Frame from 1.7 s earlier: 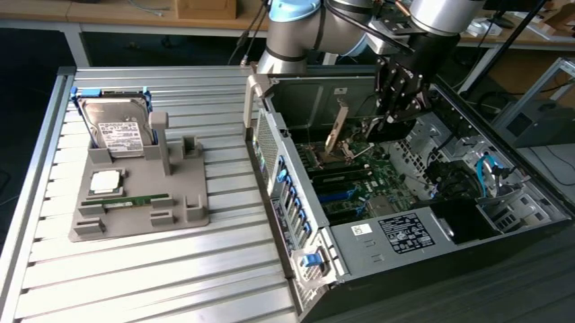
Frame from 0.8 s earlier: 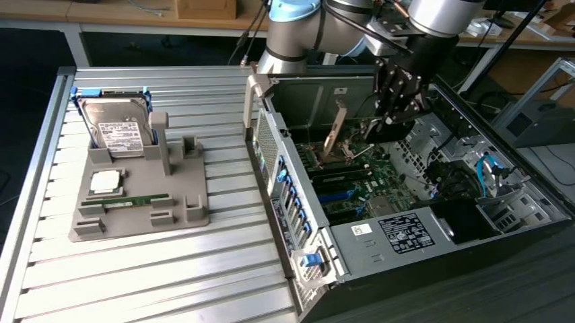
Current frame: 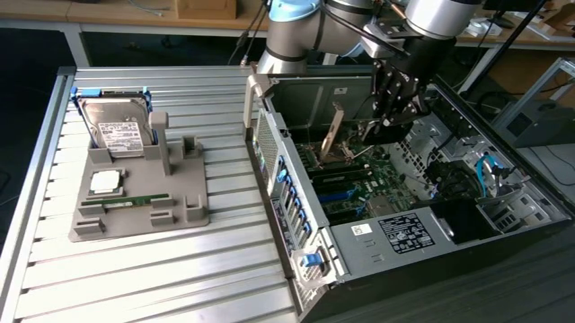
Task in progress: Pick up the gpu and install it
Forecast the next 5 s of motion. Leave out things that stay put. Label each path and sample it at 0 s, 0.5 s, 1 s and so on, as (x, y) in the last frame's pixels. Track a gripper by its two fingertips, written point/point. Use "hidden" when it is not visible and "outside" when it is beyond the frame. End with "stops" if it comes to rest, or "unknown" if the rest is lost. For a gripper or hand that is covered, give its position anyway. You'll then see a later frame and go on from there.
graphics card with metal bracket: (368, 130) (368, 132) (367, 134) (365, 136) (364, 138) (362, 140) (361, 141) (360, 142) (359, 143) stops
gripper: (376, 123)/(380, 130) (376, 126)/(381, 132) (376, 129)/(381, 136) (374, 131)/(379, 138) (373, 132)/(378, 139) (371, 134)/(376, 141) (369, 135)/(374, 142) (368, 136)/(373, 144) stops

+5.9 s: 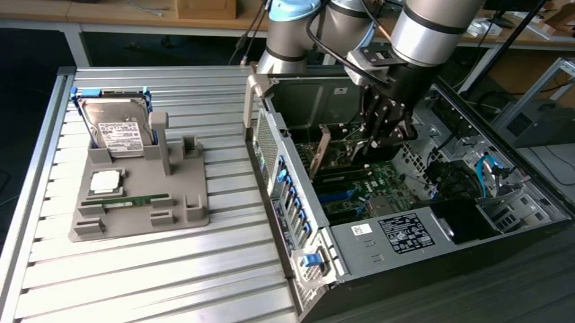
graphics card with metal bracket: (355, 150) (354, 152) (353, 155) (351, 157) (350, 159) (348, 161) (347, 163) (345, 165) (343, 167) (341, 170) (340, 173)
gripper: (365, 144)/(369, 151) (364, 146)/(369, 154) (363, 150)/(368, 157) (362, 152)/(366, 160) (360, 154)/(365, 162) (359, 156)/(363, 164) (357, 158)/(361, 165) (356, 160)/(360, 168) (354, 162)/(358, 170) (351, 165)/(355, 173) (349, 168)/(353, 176)

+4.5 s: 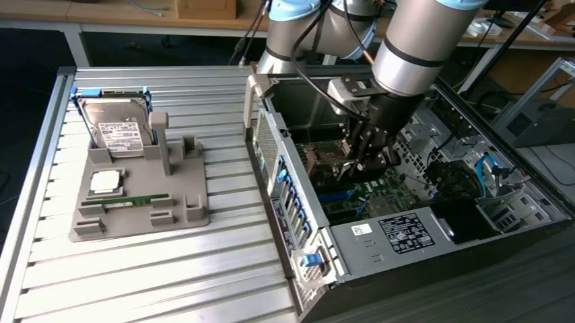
graphics card with metal bracket: (341, 170) (340, 173) (338, 176) (337, 179) (336, 179) (336, 179) (336, 179) (335, 179) (335, 181) stops
gripper: (351, 165)/(355, 173) (349, 168)/(353, 176) (347, 170)/(351, 178) (343, 173)/(347, 180) (342, 173)/(346, 181) (340, 173)/(344, 181) (340, 174)/(344, 181) (340, 174)/(344, 182) stops

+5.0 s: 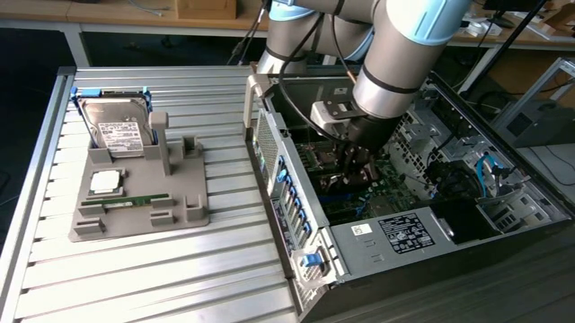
gripper: (338, 178)/(342, 186) (338, 180)/(342, 188) (338, 182)/(341, 189) (337, 182)/(341, 190) (337, 183)/(341, 190) (337, 182)/(340, 190) (336, 179)/(342, 193) (337, 176)/(344, 190) (340, 170)/(347, 184) (343, 174)/(344, 176) (348, 173)/(348, 173)

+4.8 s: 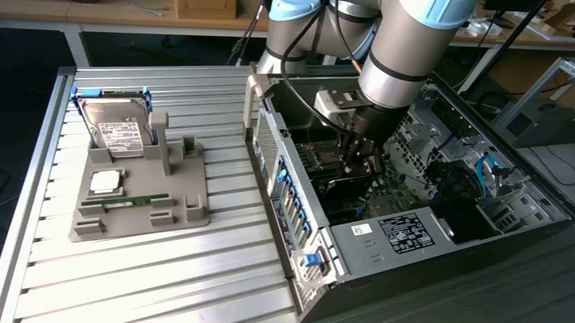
gripper: (345, 174)/(345, 174) (354, 172)/(354, 172) (364, 171)/(365, 171) (374, 169)/(374, 170) (377, 169)/(377, 169) (377, 169)/(377, 169) (377, 169)/(377, 169) (368, 170)/(368, 170) (360, 171)/(360, 171) (345, 173)/(345, 173) (334, 175)/(334, 175)

